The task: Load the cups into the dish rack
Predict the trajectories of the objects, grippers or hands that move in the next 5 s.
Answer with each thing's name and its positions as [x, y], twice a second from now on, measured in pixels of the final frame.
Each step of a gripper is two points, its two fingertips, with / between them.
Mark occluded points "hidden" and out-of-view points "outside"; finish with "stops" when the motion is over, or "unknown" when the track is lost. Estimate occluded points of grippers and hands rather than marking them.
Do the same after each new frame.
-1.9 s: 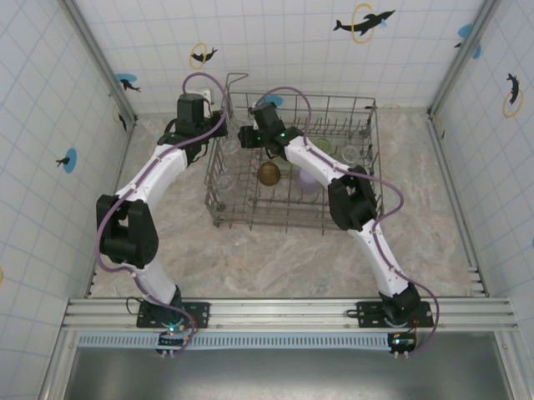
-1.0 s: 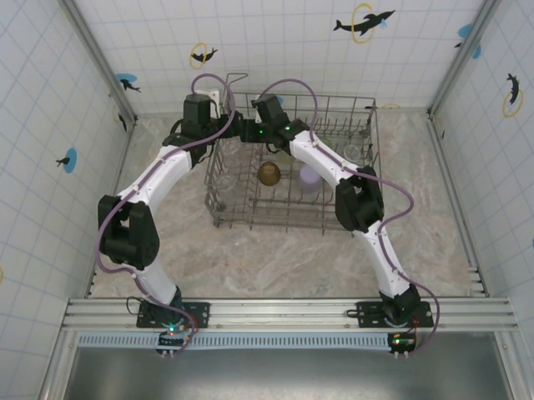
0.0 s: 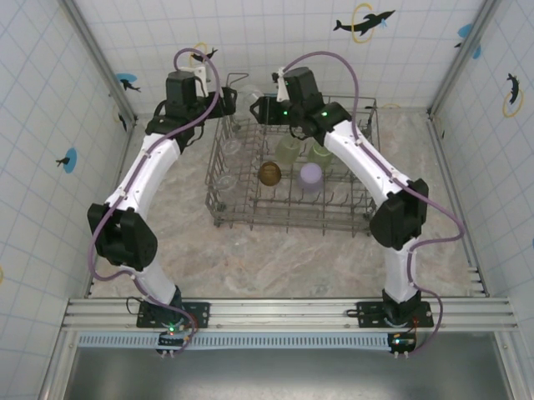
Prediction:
clear plastic cup: [253, 99] [279, 118] [273, 104] [269, 105] [265, 115] [261, 118] [259, 106] [257, 102] [254, 100] stops
robot's left gripper: [209, 98]/[236, 94] [213, 93]/[234, 86] [236, 99]/[244, 93] [243, 108]/[247, 104] [246, 108]/[248, 106] [253, 110]/[253, 110] [256, 110]/[256, 110] [249, 103]/[249, 102] stops
robot's right gripper: [253, 109]/[271, 109] [282, 124]/[297, 126] [283, 112]/[293, 113] [279, 111]/[288, 112] [273, 119]/[281, 122] [269, 121]/[275, 123] [274, 125]/[285, 129] [276, 106]/[281, 111] [265, 98]/[270, 105] [263, 86]/[265, 91] [261, 90]/[264, 94]

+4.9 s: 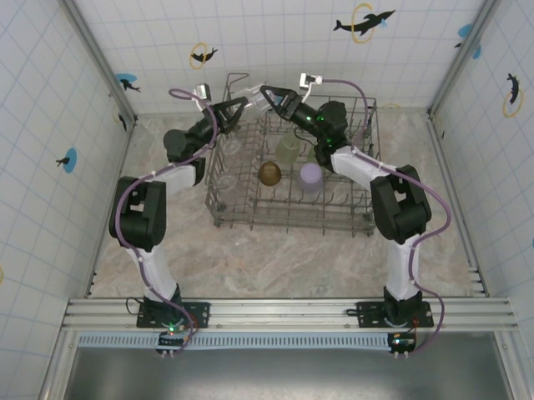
clear plastic cup: [253, 101] [249, 102] [239, 103] [238, 110] [237, 116] [234, 115] [234, 114] [239, 120] [240, 123] [238, 123] [236, 125]
robot's left gripper: [248, 101]/[247, 100] [238, 104]/[244, 96] [201, 104]/[219, 95] [184, 111]/[208, 101] [184, 112]/[208, 103] [184, 113]/[209, 104] [185, 113]/[209, 105] [185, 114]/[209, 105] [185, 116]/[210, 108] stops
robot's right gripper: [262, 87]/[265, 91] [253, 88]/[263, 89] [237, 90]/[254, 84] [239, 114]/[257, 105] [230, 117]/[247, 107] [226, 115]/[242, 104] [226, 112]/[243, 101] [229, 115]/[246, 105] [237, 124]/[253, 114] [226, 118]/[242, 108] [229, 126]/[245, 116]

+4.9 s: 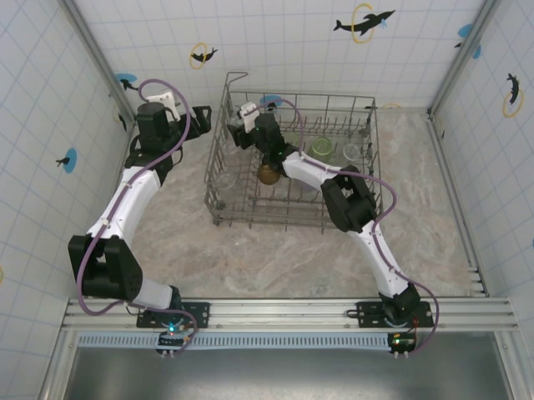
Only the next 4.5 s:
robot's left gripper: [185, 117]/[209, 109] [185, 122]/[210, 114] [184, 122]/[209, 114] [170, 119]/[196, 108] [142, 152]/[167, 136] [138, 193]/[164, 177] [144, 214]/[170, 202] [154, 215]/[181, 207] [158, 212]/[186, 206] [158, 211]/[186, 205]
robot's right gripper: [229, 126]/[245, 116] [224, 129]/[246, 117] [223, 125]/[247, 112] [261, 92]/[291, 80] [372, 117]/[406, 125] [396, 176]/[426, 191] [398, 207]/[427, 221] [396, 207]/[425, 219] [388, 197]/[417, 207] [382, 199]/[411, 207]

